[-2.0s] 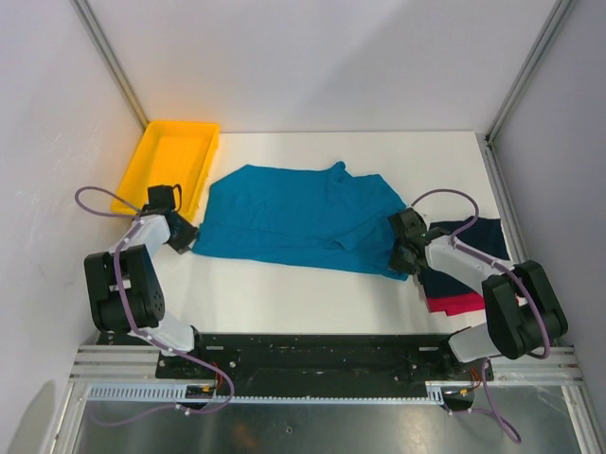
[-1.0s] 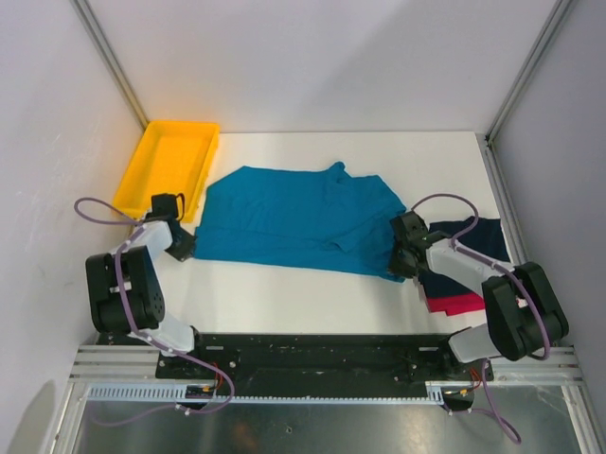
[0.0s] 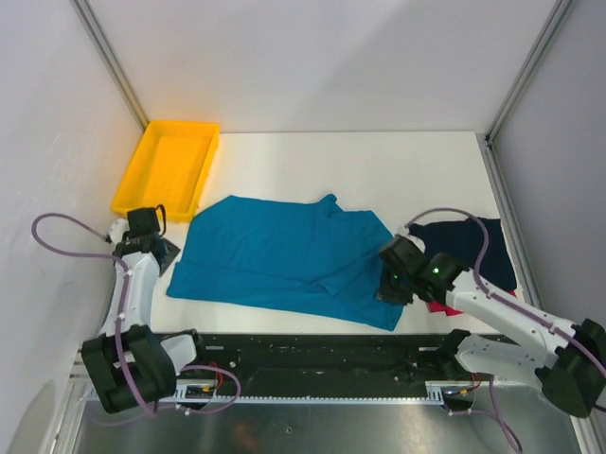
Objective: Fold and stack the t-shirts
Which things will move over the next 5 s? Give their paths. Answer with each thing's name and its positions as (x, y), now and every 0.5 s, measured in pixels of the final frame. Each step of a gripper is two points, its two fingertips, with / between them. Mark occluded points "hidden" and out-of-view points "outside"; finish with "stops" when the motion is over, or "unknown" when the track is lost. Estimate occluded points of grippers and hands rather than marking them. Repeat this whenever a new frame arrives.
robot's left gripper: (151, 281)/(167, 260) (210, 250)/(234, 240) (219, 249)/(243, 241) (220, 249)/(244, 241) (220, 250)/(245, 243) (222, 247)/(248, 240) (235, 233)/(259, 228) stops
robot's right gripper: (376, 297)/(383, 299) (338, 296)/(348, 295) (325, 292)/(335, 291) (330, 282)/(331, 282) (323, 267)/(329, 266) (326, 250)/(339, 248) (365, 202)/(379, 205) (360, 211)/(369, 213) (351, 216)/(351, 216) (331, 251)/(334, 250) (342, 231)/(356, 231)

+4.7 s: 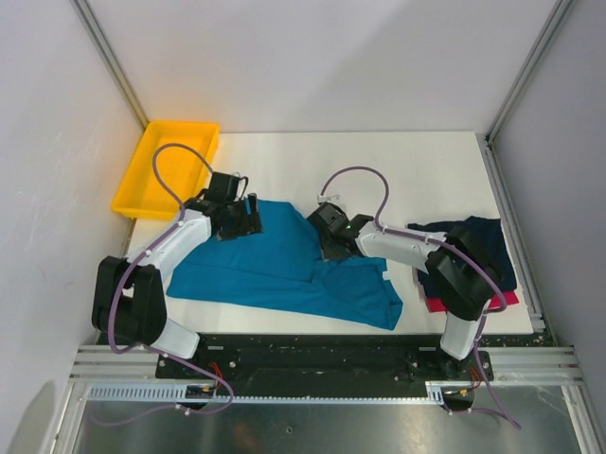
teal t-shirt: (282, 264) (282, 264) (282, 264) (284, 262) (287, 260) (289, 257) (289, 257) (289, 257) (292, 256) stops
robot's left gripper: (238, 236)/(261, 231) (238, 235)/(261, 230) (238, 235)/(262, 230) (238, 236)/(261, 231) (238, 237)/(262, 232) (240, 239)/(263, 234) (242, 239)/(265, 234) (242, 240)/(265, 235) (241, 240)/(264, 234) (231, 232)/(254, 224) (221, 214)/(240, 206)
robot's right gripper: (330, 254)/(341, 252) (350, 218)/(364, 220) (335, 227)/(349, 229) (337, 223)/(337, 223) (346, 186)/(346, 186) (351, 181)/(367, 179) (377, 197)/(379, 197) (375, 230)/(375, 230) (387, 224)/(390, 226) (378, 214)/(388, 218) (332, 246)/(342, 247)

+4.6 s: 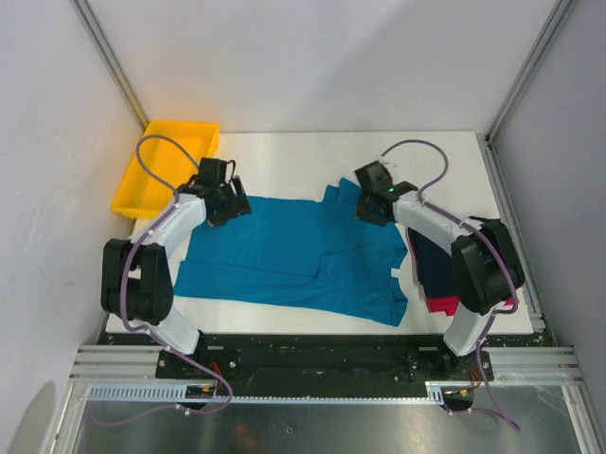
robot's left gripper: (226, 221)/(248, 212) (218, 213)/(236, 204) (214, 201)/(229, 194) (221, 203)/(225, 201) (220, 203)/(225, 201) (212, 203)/(221, 200) (221, 201)/(221, 201) (220, 202)/(220, 202) (237, 242)/(241, 241) (223, 224)/(231, 221) (225, 230)/(231, 226)
robot's right gripper: (360, 217)/(370, 220) (333, 248)/(342, 249) (332, 250)/(342, 251) (331, 251)/(341, 252) (331, 251)/(340, 252) (331, 252)/(340, 253) (330, 252)/(339, 253) (333, 249)/(341, 250) stops

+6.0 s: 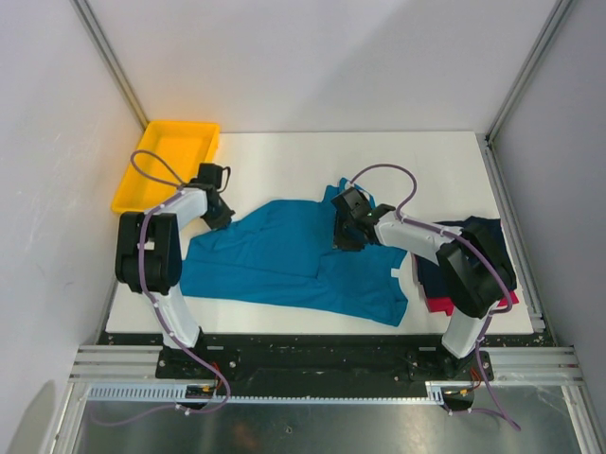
robot's left gripper: (225, 226)/(225, 226) (217, 200)/(217, 200) (208, 193)/(208, 193) (197, 187)/(197, 187) (202, 189)/(202, 189) (204, 189)/(204, 189) (204, 187)/(204, 187) (202, 187)/(202, 187) (198, 200)/(198, 200) (195, 224)/(195, 224) (190, 233)/(190, 233)
robot's right gripper: (335, 247)/(343, 248) (353, 226)/(361, 228) (359, 202)/(367, 204) (362, 189)/(370, 191) (366, 193)/(376, 196) (370, 195)/(370, 195) (378, 186)/(378, 186) (385, 174)/(385, 174) (381, 212)/(381, 212) (377, 248)/(377, 248) (383, 247)/(383, 247)

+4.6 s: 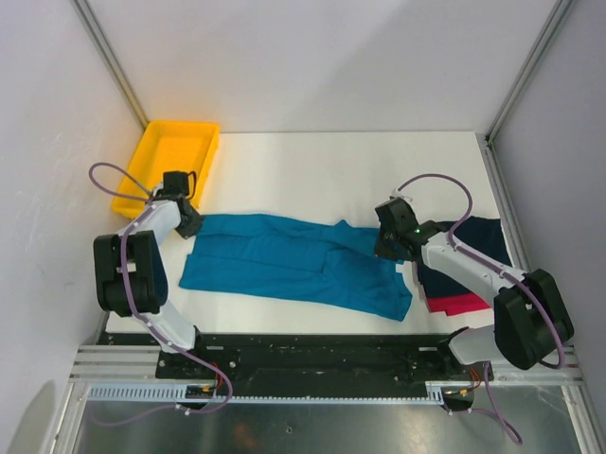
robot's left gripper: (194, 232)/(194, 232) (189, 232)/(189, 232) (187, 237)/(187, 237) (188, 243)/(188, 243) (182, 241)/(195, 228) (261, 217)/(274, 213) (330, 231)/(343, 233) (336, 239)/(349, 241) (342, 240)/(348, 241) (340, 244)/(340, 244) (333, 245)/(333, 245)
robot's right gripper: (379, 253)/(379, 253) (384, 249)/(384, 249) (389, 253)/(389, 253) (389, 266)/(389, 266) (373, 253)/(388, 256) (371, 237)/(383, 240) (387, 261)/(399, 265) (383, 261)/(394, 266) (380, 262)/(388, 265) (380, 263)/(380, 263) (370, 272)/(370, 272)

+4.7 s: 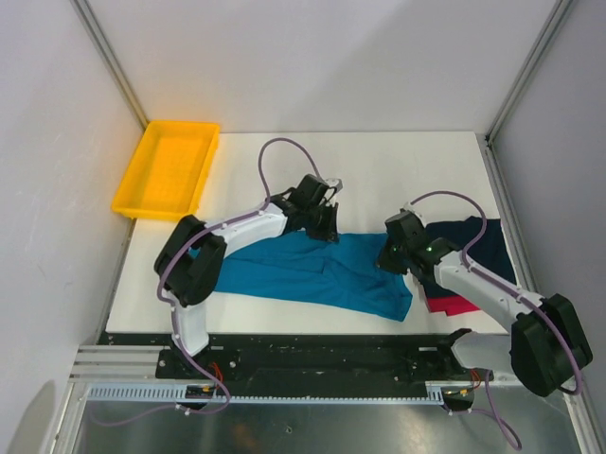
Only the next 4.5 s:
teal t-shirt: (299, 268) (299, 268) (299, 268) (299, 269) (299, 269) (299, 269) (299, 269) (298, 268) (296, 266) (288, 250)
robot's left gripper: (338, 241)/(338, 241) (330, 248)/(330, 248) (326, 252)/(326, 252) (323, 261)/(323, 261) (319, 263)/(329, 264) (328, 259)/(329, 259) (324, 268)/(326, 268) (325, 249)/(332, 250) (313, 248)/(319, 249) (293, 259)/(300, 260)
robot's right gripper: (376, 264)/(376, 264) (366, 272)/(366, 272) (363, 278)/(363, 278) (369, 284)/(369, 284) (375, 290)/(381, 292) (371, 287)/(373, 288) (373, 293)/(377, 294) (378, 315)/(392, 324) (380, 307)/(388, 315) (380, 253)/(387, 260)

